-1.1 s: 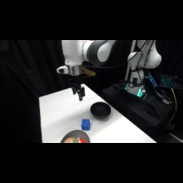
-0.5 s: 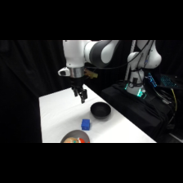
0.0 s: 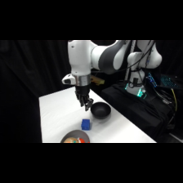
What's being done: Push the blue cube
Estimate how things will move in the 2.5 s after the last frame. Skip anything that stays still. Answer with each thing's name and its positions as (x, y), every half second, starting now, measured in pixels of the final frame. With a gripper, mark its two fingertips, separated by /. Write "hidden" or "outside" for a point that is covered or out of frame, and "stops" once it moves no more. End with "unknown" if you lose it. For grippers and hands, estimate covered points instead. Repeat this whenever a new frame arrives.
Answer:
black robot gripper: (82, 106)/(86, 111) (84, 111)/(87, 115) (86, 117)/(87, 119) (86, 117)/(87, 119) (83, 107)/(87, 112) (79, 99)/(88, 106)

